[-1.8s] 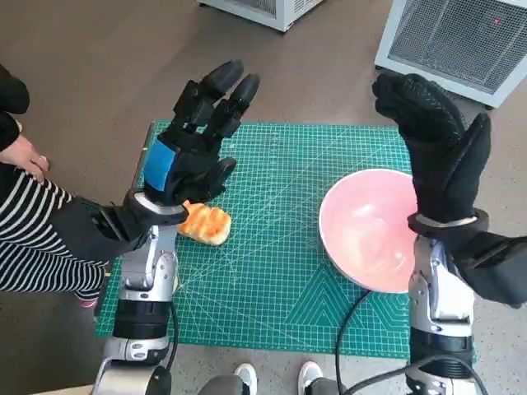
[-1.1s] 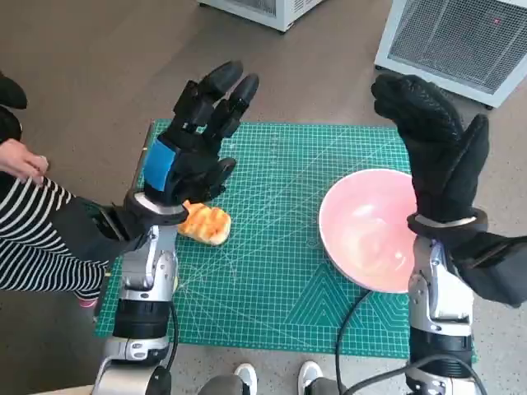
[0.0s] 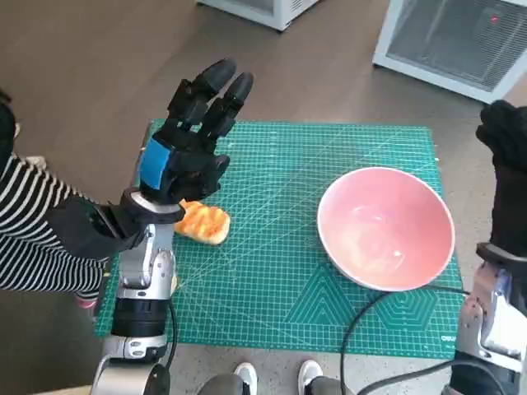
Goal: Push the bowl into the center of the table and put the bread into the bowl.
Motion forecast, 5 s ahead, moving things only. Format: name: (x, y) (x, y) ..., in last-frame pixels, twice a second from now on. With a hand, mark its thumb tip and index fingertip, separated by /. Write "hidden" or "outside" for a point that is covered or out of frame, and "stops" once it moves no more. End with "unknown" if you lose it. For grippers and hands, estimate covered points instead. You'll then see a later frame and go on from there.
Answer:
pink bowl: (387, 230) (387, 230) (386, 230) (381, 226) (370, 219) (341, 212) (325, 211) (313, 210) (306, 210) stops
left robot hand: (226, 160)/(231, 63) (224, 160)/(230, 64) (222, 160)/(228, 65) (217, 159)/(222, 64) (214, 159)/(217, 64) (209, 162)/(210, 68) (205, 163)/(204, 70) (203, 164)/(200, 73) (198, 163)/(194, 73) (191, 160)/(187, 70) (181, 169)/(192, 74)
right robot hand: (525, 152)/(496, 107) (525, 184)/(508, 151) (522, 207)/(509, 185) (499, 197)/(469, 180) (471, 185)/(432, 172) (439, 167)/(401, 157) (425, 157)/(386, 148) (416, 149)/(376, 140) (428, 135)/(380, 119) (474, 112)/(404, 79) (465, 121)/(375, 81)

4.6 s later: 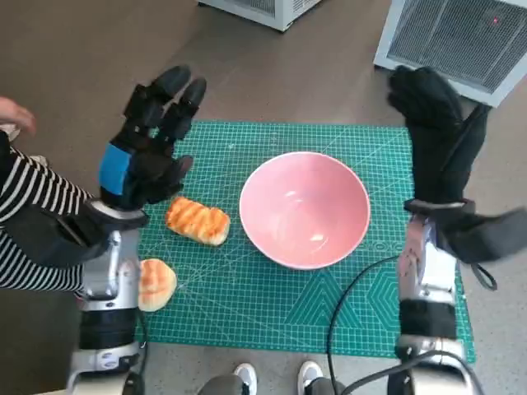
long bread loaf: (198, 221) (198, 221) (198, 221) (198, 221) (198, 220) (198, 217) (196, 215) (195, 155) (240, 127) (295, 170) (308, 198)
left robot hand: (189, 160)/(186, 70) (179, 171)/(194, 75) (158, 188)/(179, 94) (169, 219)/(194, 147) (178, 232)/(207, 179) (186, 234)/(218, 196) (185, 233)/(212, 195) (180, 176)/(213, 133) (218, 147)/(265, 101) (269, 181)/(320, 149) (284, 204)/(331, 180)
right robot hand: (483, 107)/(409, 72) (460, 124)/(366, 84) (460, 127)/(365, 87) (463, 126)/(365, 87) (465, 128)/(367, 89) (468, 132)/(370, 93) (471, 137)/(373, 96) (474, 135)/(375, 95) (475, 140)/(377, 99) (482, 145)/(382, 102) (488, 149)/(387, 105)
human hand: (18, 125)/(33, 132) (16, 136)/(30, 142) (21, 130)/(35, 133) (18, 134)/(32, 138) (17, 135)/(32, 140) (19, 134)/(34, 139) (16, 138)/(30, 143) (12, 130)/(26, 133) (14, 130)/(28, 133) (14, 135)/(28, 138) (14, 136)/(29, 140)

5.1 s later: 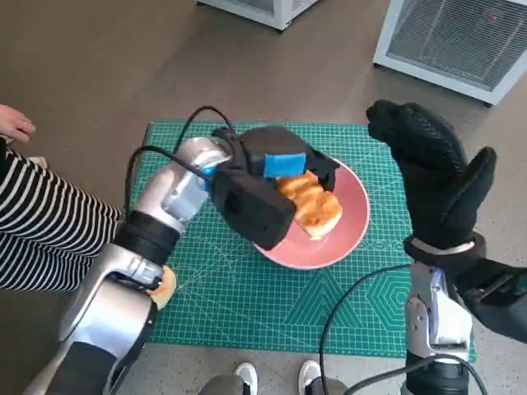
long bread loaf: (308, 202) (287, 216) (303, 214) (310, 218) (302, 224) (307, 218) (300, 223) stops
round bread bun: (152, 285) (152, 285) (152, 285) (152, 285) (152, 285) (152, 285) (154, 284) (156, 279) (147, 272) (149, 222) (194, 183)
left robot hand: (285, 207)/(331, 184) (272, 222)/(328, 184) (184, 220)/(236, 142) (110, 242)/(157, 141) (91, 299)/(142, 207) (101, 313)/(151, 228) (138, 312)/(177, 242) (154, 302)/(184, 257) (145, 293)/(176, 262) (153, 244)/(177, 211) (198, 209)/(225, 178)
right robot hand: (489, 150)/(388, 106) (486, 151)/(387, 108) (484, 150)/(385, 108) (478, 151)/(382, 110) (473, 146)/(380, 109) (473, 144)/(378, 107) (476, 142)/(380, 106) (478, 143)/(382, 107) (482, 146)/(385, 109) (486, 147)/(389, 109) (489, 150)/(393, 110)
human hand: (14, 137)/(29, 140) (13, 137)/(28, 141) (17, 132)/(32, 135) (22, 132)/(39, 136) (19, 134)/(36, 139) (18, 136)/(35, 142) (16, 137)/(34, 142) (15, 137)/(31, 142) (16, 137)/(33, 142) (19, 134)/(36, 139) (20, 133)/(37, 137)

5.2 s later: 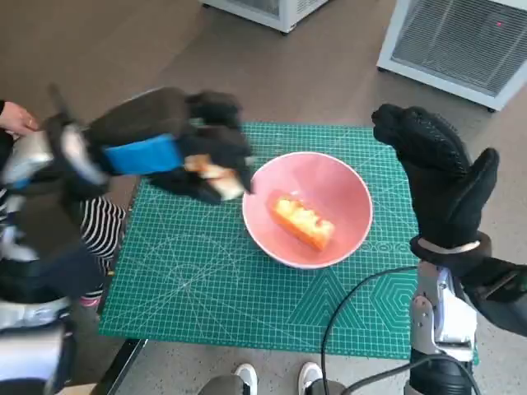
long bread loaf: (302, 221) (298, 222) (300, 223) (297, 223) (291, 230) stops
round bread bun: (214, 171) (297, 158) (317, 157) (328, 177) (314, 202) (312, 206) stops
left robot hand: (218, 199)/(246, 169) (297, 186)/(333, 160) (316, 183)/(350, 159) (327, 195)/(365, 161) (322, 179)/(362, 123) (299, 151)/(334, 66) (271, 138)/(279, 29) (257, 140)/(259, 30) (244, 143)/(241, 34) (238, 146)/(232, 38) (243, 151)/(242, 40)
right robot hand: (491, 151)/(394, 110) (502, 160)/(402, 113) (504, 168)/(407, 119) (519, 168)/(418, 117) (525, 165)/(425, 111) (525, 152)/(434, 87) (525, 118)/(429, 59) (525, 109)/(426, 54) (523, 102)/(423, 51) (519, 98)/(421, 51) (514, 103)/(420, 56)
human hand: (20, 133)/(37, 137) (17, 135)/(34, 139) (21, 134)/(40, 138) (16, 137)/(34, 140) (16, 136)/(33, 138) (16, 136)/(33, 138) (19, 133)/(36, 137) (20, 134)/(37, 137) (20, 134)/(38, 137) (20, 137)/(38, 140) (20, 143)/(37, 148)

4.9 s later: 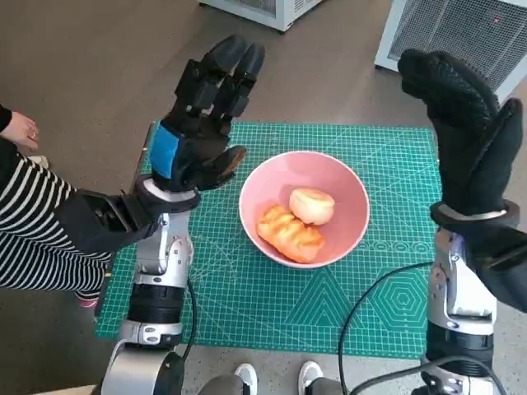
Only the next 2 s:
left robot hand: (243, 151)/(241, 39) (247, 154)/(249, 41) (251, 160)/(257, 46) (249, 164)/(255, 50) (247, 167)/(252, 55)
right robot hand: (514, 102)/(420, 55) (513, 109)/(422, 62) (510, 117)/(421, 68) (504, 124)/(417, 76) (503, 128)/(416, 80)

